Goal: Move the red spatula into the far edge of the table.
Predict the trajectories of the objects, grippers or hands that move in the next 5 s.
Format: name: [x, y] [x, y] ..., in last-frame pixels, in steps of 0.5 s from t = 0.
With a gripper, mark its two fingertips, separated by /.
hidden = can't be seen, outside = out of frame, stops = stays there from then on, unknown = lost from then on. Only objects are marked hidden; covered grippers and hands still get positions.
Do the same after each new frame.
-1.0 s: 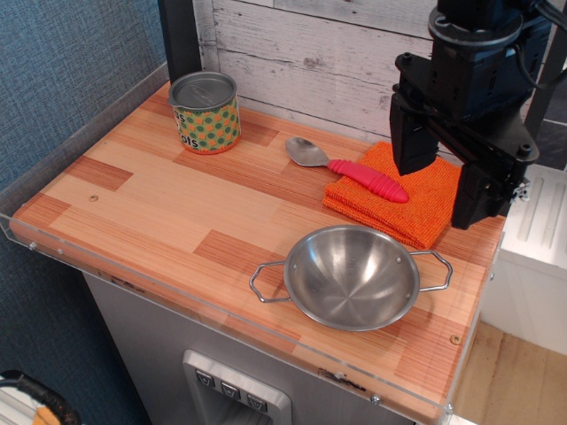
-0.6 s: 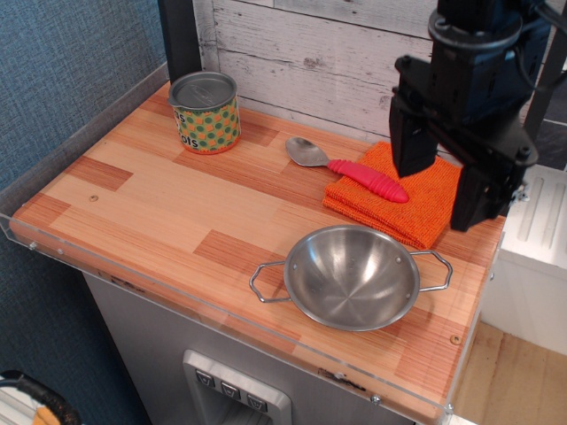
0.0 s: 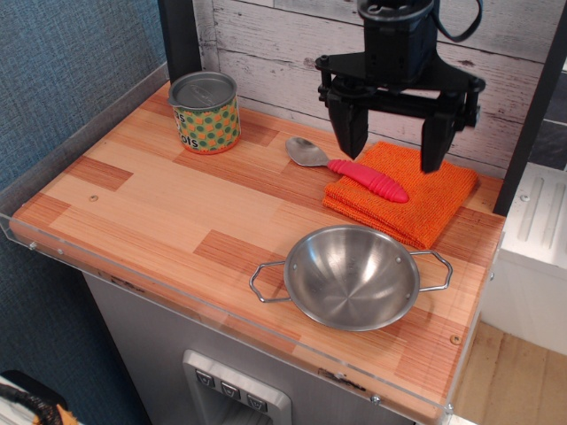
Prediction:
spoon with red handle: [348, 171] [348, 171] [348, 171] [348, 171] [348, 171] [348, 171] [348, 171] [345, 173] [341, 145] [285, 139] [198, 169]
black robot gripper: [353, 158]/[431, 171] [319, 138]/[388, 127] [309, 150]/[350, 121] [309, 161]/[344, 132] [309, 173]/[339, 143] [311, 185]/[337, 154] [319, 180]/[334, 163] [320, 180]/[330, 169] [315, 153]/[325, 143] [263, 145]/[277, 133] [179, 175]/[198, 159]

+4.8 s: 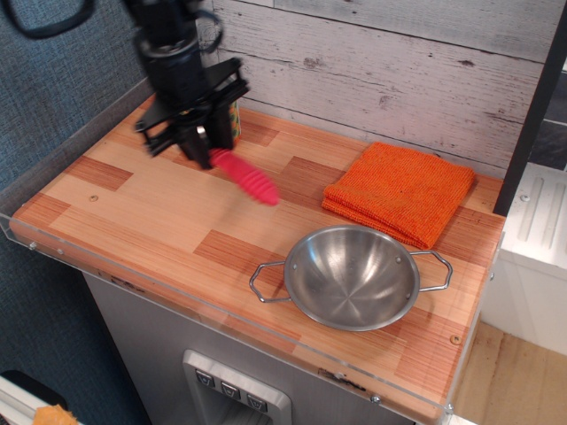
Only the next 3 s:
spoon with red handle: [224, 162] [160, 178] [114, 214] [96, 231] stops
black robot gripper: [204, 168]/[222, 153] [141, 184]/[162, 168] [93, 218]/[115, 202] [75, 236]/[96, 220] [65, 242]/[100, 218] [77, 214]/[130, 187] [106, 147]/[175, 131]

